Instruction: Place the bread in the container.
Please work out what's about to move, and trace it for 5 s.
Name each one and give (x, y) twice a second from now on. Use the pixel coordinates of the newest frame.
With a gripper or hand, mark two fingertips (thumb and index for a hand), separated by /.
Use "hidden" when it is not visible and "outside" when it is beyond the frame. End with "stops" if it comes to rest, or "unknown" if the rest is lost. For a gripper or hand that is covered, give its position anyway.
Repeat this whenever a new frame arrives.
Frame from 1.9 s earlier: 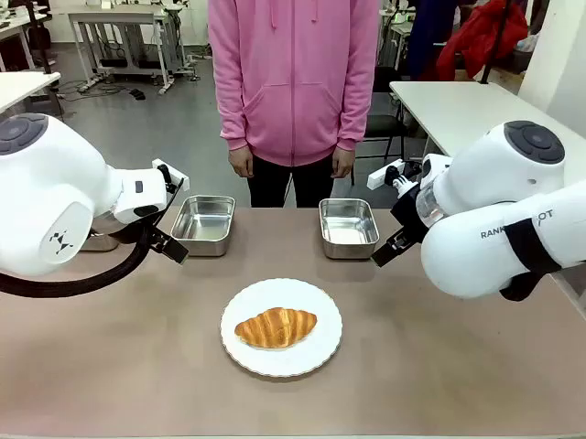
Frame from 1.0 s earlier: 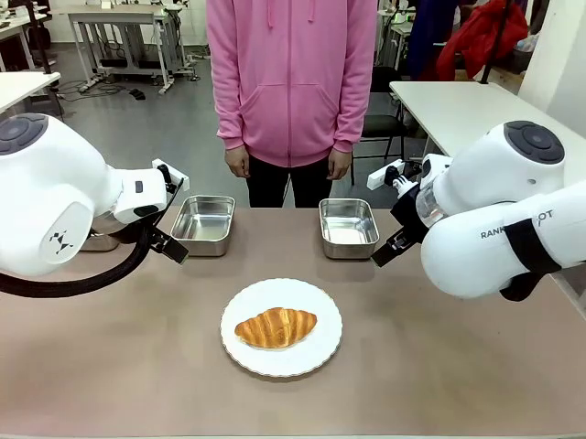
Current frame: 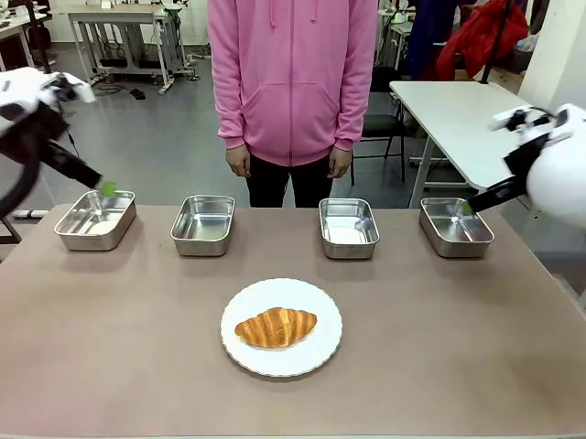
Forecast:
robot's left gripper: (118, 198)/(95, 181) (55, 208)/(48, 190) (62, 203)/(54, 185) (36, 187)/(36, 170) (7, 191)/(19, 172) outside/(8, 175) outside/(9, 175) outside/(5, 166) outside/(1, 158) stops
robot's right gripper: (495, 192)/(462, 207) (524, 185)/(495, 201) (515, 187)/(485, 203) (561, 163)/(531, 177) (584, 160)/(558, 175) outside/(572, 166) outside/(574, 161) outside/(572, 158) stops

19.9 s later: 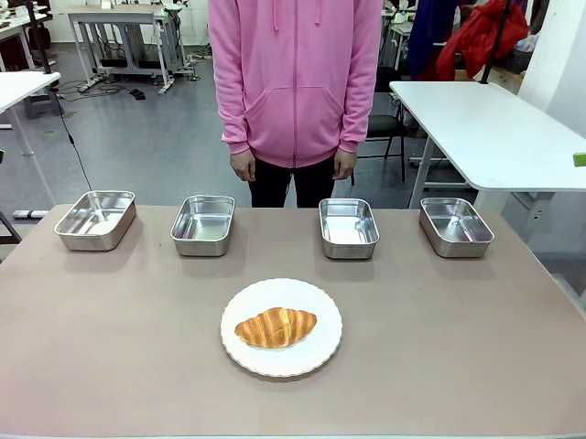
hand on the left: (254, 179)/(248, 181) (253, 178)/(248, 179) (252, 177)/(247, 178) (251, 177)/(245, 178) (252, 178)/(246, 179) (253, 177)/(248, 178) (260, 176)/(255, 177) (270, 175)/(266, 178) (262, 173)/(260, 178) (245, 177)/(243, 180) (233, 179)/(231, 182)
hand on the right: (333, 177)/(339, 179) (332, 178)/(337, 180) (330, 178)/(336, 180) (330, 178)/(335, 180) (330, 179)/(336, 181) (334, 182)/(341, 186) (338, 185)/(346, 196) (336, 184)/(343, 200) stops
robot's right gripper: outside/(574, 156) outside/(574, 156) outside/(574, 156) outside/(574, 156) outside/(574, 156) outside/(574, 156) outside/(574, 156) outside/(574, 156) outside/(574, 156) (571, 135)/(554, 155) (453, 177)/(446, 205)

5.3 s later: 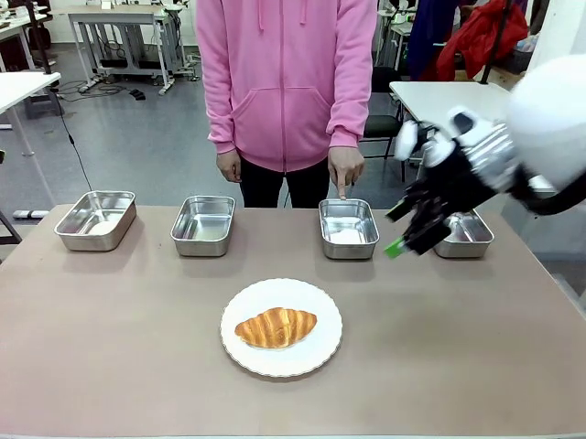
golden croissant: (277, 327) (277, 327) (277, 327) (277, 327) (277, 327) (277, 327) (277, 327) (277, 327) (277, 327) (275, 324) (275, 315)
robot's right gripper: (393, 218)/(391, 249) (335, 277)/(338, 316) (332, 279)/(335, 318) (328, 276)/(331, 315) (284, 281)/(292, 316) (263, 296)/(273, 332) (266, 309)/(275, 344) (270, 315)/(278, 350) (272, 323)/(279, 351) (272, 322)/(276, 343) (272, 321)/(276, 342)

